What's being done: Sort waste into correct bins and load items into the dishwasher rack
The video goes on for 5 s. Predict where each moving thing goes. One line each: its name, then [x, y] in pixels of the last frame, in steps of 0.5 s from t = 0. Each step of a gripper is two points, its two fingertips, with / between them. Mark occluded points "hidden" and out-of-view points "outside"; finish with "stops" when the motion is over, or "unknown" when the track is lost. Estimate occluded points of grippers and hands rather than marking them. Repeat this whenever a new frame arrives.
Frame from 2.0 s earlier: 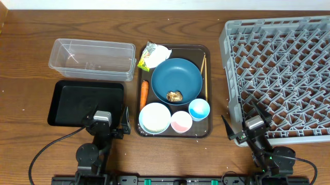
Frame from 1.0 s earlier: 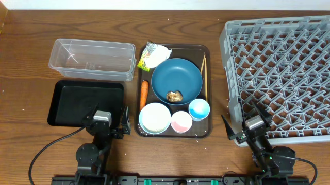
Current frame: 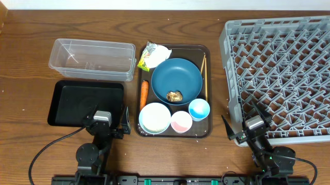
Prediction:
pink cup: [181, 122] [181, 122] [181, 122] [181, 122] [181, 122] [181, 122] [181, 122] [182, 122] [182, 119] [176, 90] [181, 84]
robot's left gripper: [98, 105]/[125, 107] [98, 105]/[125, 107] [106, 103]/[132, 109] [107, 95]/[134, 105] [129, 68]/[152, 72] [148, 87]/[171, 88] [154, 105]/[171, 110] [168, 117]/[179, 120] [172, 122]/[172, 122] [155, 81]/[155, 81] [171, 81]/[171, 81]
robot's right gripper: [223, 115]/[249, 102] [223, 115]/[249, 102] [221, 116]/[247, 101] [226, 113]/[252, 98] [223, 89]/[245, 83] [221, 88]/[242, 84] [229, 83]/[252, 87] [230, 82]/[254, 88] [231, 83]/[255, 88] [220, 79]/[240, 77] [197, 101]/[196, 77]

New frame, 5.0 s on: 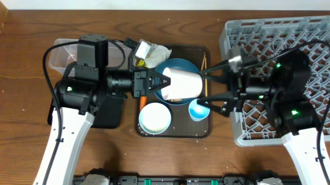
pink cup: [181, 84] [183, 86] [234, 78] [292, 86] [294, 104] [295, 111] [295, 110] [295, 109] hidden hidden hidden
light blue cup: [199, 109] [199, 109] [199, 109] [199, 109] [199, 109] [199, 109] [199, 109] [199, 109] [192, 96] [186, 82] [191, 77]
robot's left gripper: [171, 81]/[171, 81] [171, 81]/[173, 83] [162, 74]/[170, 78] [162, 74]/[170, 78] [162, 75]/[170, 78] [163, 85]/[178, 89] [180, 93]/[196, 102] [188, 102]/[193, 105] [184, 98]/[184, 98] [172, 74]/[172, 74] [175, 77]/[175, 77]
robot's right gripper: [197, 101]/[196, 77] [183, 101]/[183, 87] [229, 79]/[240, 78] [306, 96]/[317, 109] [297, 104]/[306, 118] [290, 90]/[301, 109] [280, 76]/[291, 93] [276, 76]/[287, 93] [274, 78]/[286, 91] [215, 80]/[222, 74] [185, 96]/[187, 81]

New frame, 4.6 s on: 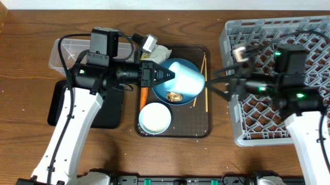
light blue cup: [185, 80] [192, 76] [200, 72] [286, 67] [325, 95] [323, 106] hidden hidden [320, 107] stops
robot's left gripper: [173, 75]/[174, 75] [175, 77]/[175, 77] [171, 75]/[176, 75] [166, 71]/[170, 71] [166, 71]/[170, 72] [165, 72]/[170, 72] [159, 84]/[169, 82] [126, 103]/[141, 102] [134, 95]/[147, 94] [147, 84]/[159, 84] [155, 84]/[158, 84]
robot's right gripper: [203, 84]/[208, 74] [185, 96]/[187, 81] [191, 89]/[196, 79] [278, 70]/[289, 77] outside [326, 92]/[328, 116] [306, 63]/[312, 82] [225, 67]/[245, 73] [212, 72]/[235, 75] [212, 74]/[235, 77] [212, 76]/[235, 79]

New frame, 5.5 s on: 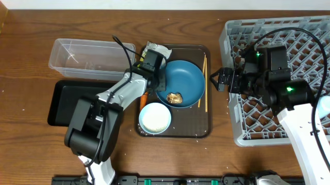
dark blue plate: [179, 84] [177, 81] [122, 98] [87, 94] [58, 87] [58, 88] [135, 77] [168, 84] [192, 76] [256, 41] [281, 48]
brown food scrap: [174, 98] [173, 97] [134, 109] hidden hidden [114, 120] [109, 120] hidden hidden hidden hidden
robot's left gripper: [157, 84]/[158, 84] [153, 80]/[153, 80] [85, 105]/[85, 105] [44, 100]/[45, 100] [43, 89]/[44, 89] [45, 87]/[46, 87] [101, 76]/[101, 76] [136, 75]/[137, 75] [141, 75]/[160, 80] [139, 74]/[166, 82] [138, 76]/[166, 84]
robot's right gripper: [212, 77]/[235, 81] [212, 78]/[236, 81] [212, 76]/[235, 79] [212, 74]/[235, 77] [212, 73]/[236, 75] [213, 73]/[236, 76] [204, 73]/[224, 69] [183, 90]/[194, 78] [205, 73]/[205, 73] [313, 40]/[313, 40] outside

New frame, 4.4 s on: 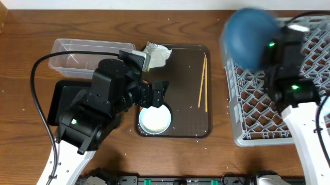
dark blue plate: [252, 40] [276, 47] [300, 54] [315, 61] [302, 65] [288, 70] [286, 70] stops
wooden chopstick: [202, 81] [202, 81] [202, 81] [202, 81] [202, 81] [202, 81] [201, 81] [199, 81] [197, 81] stops
robot's left gripper: [138, 75]/[166, 82] [138, 76]/[166, 84] [138, 76]/[166, 84] [138, 77]/[166, 84] [137, 82]/[164, 89] [136, 85]/[163, 93] [135, 87]/[163, 94] [134, 90]/[162, 97] stops
robot's right gripper: [290, 46]/[290, 46] outside outside [312, 43]/outside [268, 51]/[296, 46] [217, 55]/[239, 53] [198, 74]/[205, 74] [198, 82]/[199, 82] [205, 68]/[205, 68] [226, 64]/[232, 65] [189, 82]/[197, 83]

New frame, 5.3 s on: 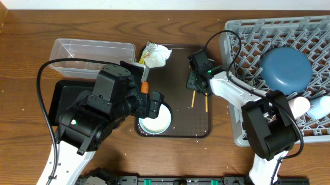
wooden chopstick: [195, 81] [208, 63] hidden hidden hidden hidden hidden hidden hidden hidden hidden
wooden chopstick: [206, 85] [206, 85] [206, 85] [206, 85] [206, 85] [206, 85] [201, 85] [229, 57] [237, 69] [239, 75] [239, 76]
robot's left gripper: [134, 90]/[162, 97] [134, 90]/[162, 97] [134, 90]/[162, 97] [134, 90]/[162, 97] [134, 90]/[162, 97] [134, 90]/[162, 97] [134, 90]/[162, 97] [134, 90]/[161, 97] [134, 90]/[161, 97] [135, 86]/[163, 91] [145, 63]/[171, 68]
robot's right gripper: [195, 84]/[195, 84] [197, 76]/[197, 76] [243, 59]/[243, 59] [214, 69]/[227, 66] [195, 85]/[205, 84] [200, 86]/[207, 86] [201, 87]/[201, 87] [228, 57]/[228, 57] [235, 67]/[246, 64] [205, 67]/[221, 63] [216, 72]/[236, 74]

